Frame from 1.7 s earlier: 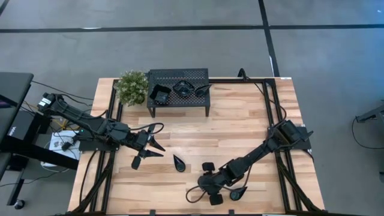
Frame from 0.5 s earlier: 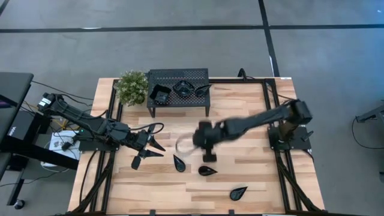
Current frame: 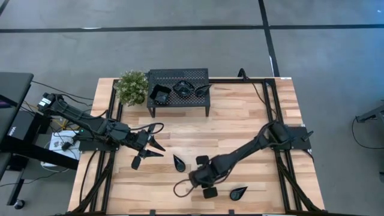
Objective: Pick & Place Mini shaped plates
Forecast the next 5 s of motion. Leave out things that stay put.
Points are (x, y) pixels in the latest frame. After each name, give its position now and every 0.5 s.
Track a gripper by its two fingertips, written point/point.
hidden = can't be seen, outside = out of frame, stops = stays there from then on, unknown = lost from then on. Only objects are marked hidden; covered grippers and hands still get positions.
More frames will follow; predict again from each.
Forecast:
black teardrop mini plate: hidden hidden hidden (207, 171) (204, 165) (198, 154) hidden (201, 91) stops
robot's left gripper: (165, 151)/(164, 156) (165, 151)/(164, 156) (165, 151)/(164, 156) (165, 151)/(164, 156) (165, 151)/(164, 156) (165, 151)/(164, 156) (165, 151)/(164, 156) (165, 151)/(164, 156) (165, 151)/(164, 156) (167, 152)/(165, 157) (179, 167)/(178, 171)
robot's right gripper: (201, 183)/(200, 178) (204, 180)/(202, 175) (213, 170)/(212, 165) (212, 166)/(212, 161) (211, 165)/(211, 164) (206, 119)/(206, 119) (205, 90)/(205, 90) (202, 94)/(202, 94) (199, 102)/(198, 98) (209, 138)/(207, 134) (210, 170)/(209, 166)

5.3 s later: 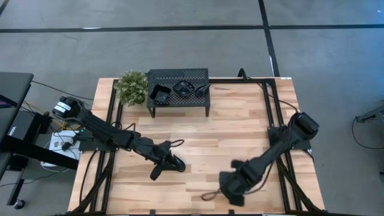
robot's left gripper: (179, 167)/(178, 170) (177, 160)/(176, 164) (177, 160)/(176, 164) (177, 160)/(176, 164) (177, 160)/(176, 164) (177, 160)/(175, 164) (170, 163)/(168, 167) (171, 155)/(169, 159) (173, 152)/(171, 156) (175, 155)/(174, 159) (168, 172)/(167, 175)
robot's right gripper: (231, 188)/(231, 184) (238, 198)/(238, 195) (239, 204)/(238, 197) (235, 197)/(234, 192) (218, 181)/(218, 181) (199, 134)/(199, 133) (201, 97)/(201, 97) (204, 92)/(204, 92) (202, 98)/(201, 95) (208, 139)/(207, 137) (192, 163)/(192, 163)

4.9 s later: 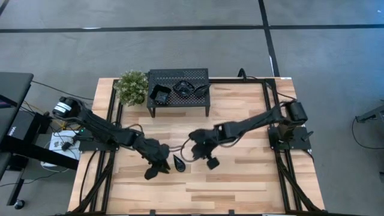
black teardrop mini plate: (179, 164) (179, 164) (179, 164) (179, 164) (180, 164) (180, 165) (181, 165) (181, 165) (181, 164) (182, 161) (194, 117)
robot's left gripper: (170, 170)/(169, 173) (169, 167)/(169, 170) (178, 153)/(178, 157) (173, 154)/(173, 158) (176, 153)/(176, 156) (182, 153)/(182, 156) (182, 148)/(181, 152) (171, 138)/(171, 142) stops
robot's right gripper: (194, 159)/(194, 158) (185, 169)/(184, 169) (185, 168)/(183, 164) (185, 168)/(182, 163) (185, 168)/(183, 163) (185, 168)/(183, 164) (182, 176)/(180, 171) (182, 176)/(179, 172) (181, 173)/(179, 169) (180, 168)/(180, 168) (187, 128)/(187, 128)

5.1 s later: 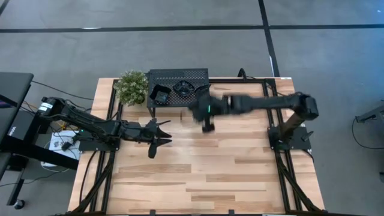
black teardrop mini plate: (197, 106) (205, 86) (203, 88) stops
robot's left gripper: (172, 137)/(172, 141) (172, 137)/(172, 141) (172, 137)/(172, 141) (173, 136)/(172, 140) (152, 123)/(151, 127) (142, 123)/(141, 127) (144, 125)/(144, 129) stops
robot's right gripper: (191, 113)/(191, 113) (196, 93)/(196, 93) (197, 96)/(197, 95) (194, 98)/(194, 95) (224, 116)/(223, 113) (230, 123)/(230, 121) (240, 126)/(240, 124) (239, 129)/(238, 127) stops

